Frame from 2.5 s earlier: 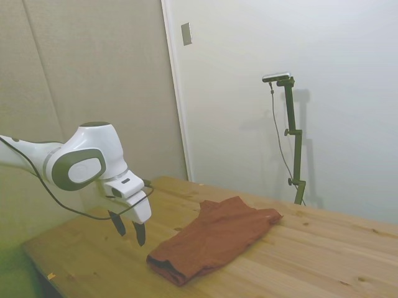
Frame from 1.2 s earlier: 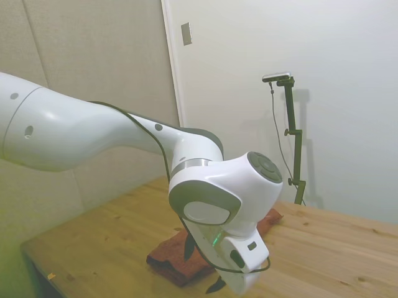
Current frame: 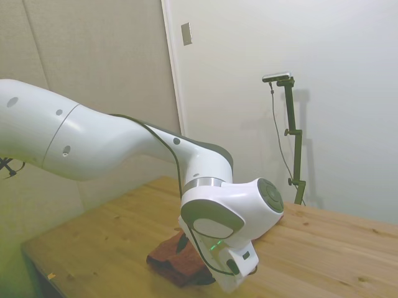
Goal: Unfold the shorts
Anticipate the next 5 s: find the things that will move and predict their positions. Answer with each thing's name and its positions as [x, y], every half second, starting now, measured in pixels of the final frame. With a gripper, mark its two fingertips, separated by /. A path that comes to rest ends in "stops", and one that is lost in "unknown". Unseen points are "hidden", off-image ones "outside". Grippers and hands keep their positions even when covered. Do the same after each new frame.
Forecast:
rust-red shorts: [210, 238] [210, 238] [210, 238] [210, 238] [208, 238] [206, 238] [204, 238] [202, 237] [200, 238] [198, 238] [197, 239]
gripper: [197, 283]/[180, 255] [193, 281]/[181, 260] [189, 277]/[183, 267] [188, 268]/[187, 267] [176, 230]/[176, 230] [162, 225]/[162, 225] [157, 225]/[157, 225] [155, 223]/[155, 223] [147, 220]/[147, 220] [132, 223]/[132, 223] [123, 226]/[123, 226]

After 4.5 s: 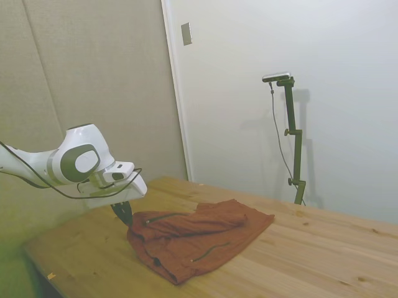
gripper: [132, 223]/[132, 223] [123, 226]/[123, 226] [114, 230]/[107, 232] [170, 200]/[154, 199] [218, 199]/[203, 191] [227, 210]/[218, 196] [232, 221]/[223, 205] [229, 219]/[221, 206] [228, 218]/[221, 207] [224, 208]/[224, 207] [221, 201]/[221, 201]

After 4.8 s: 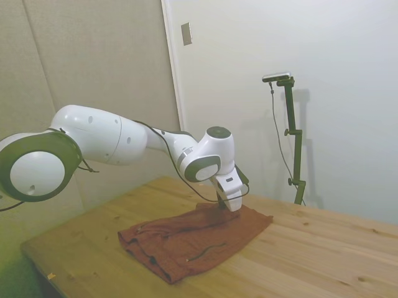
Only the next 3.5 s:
gripper: [224, 208]/[224, 208] [209, 190]/[209, 190] [198, 186]/[198, 186] [183, 184]/[183, 184] [173, 187]/[173, 187] [168, 190]/[165, 188] [176, 189]/[168, 185] [164, 188]/[149, 183]

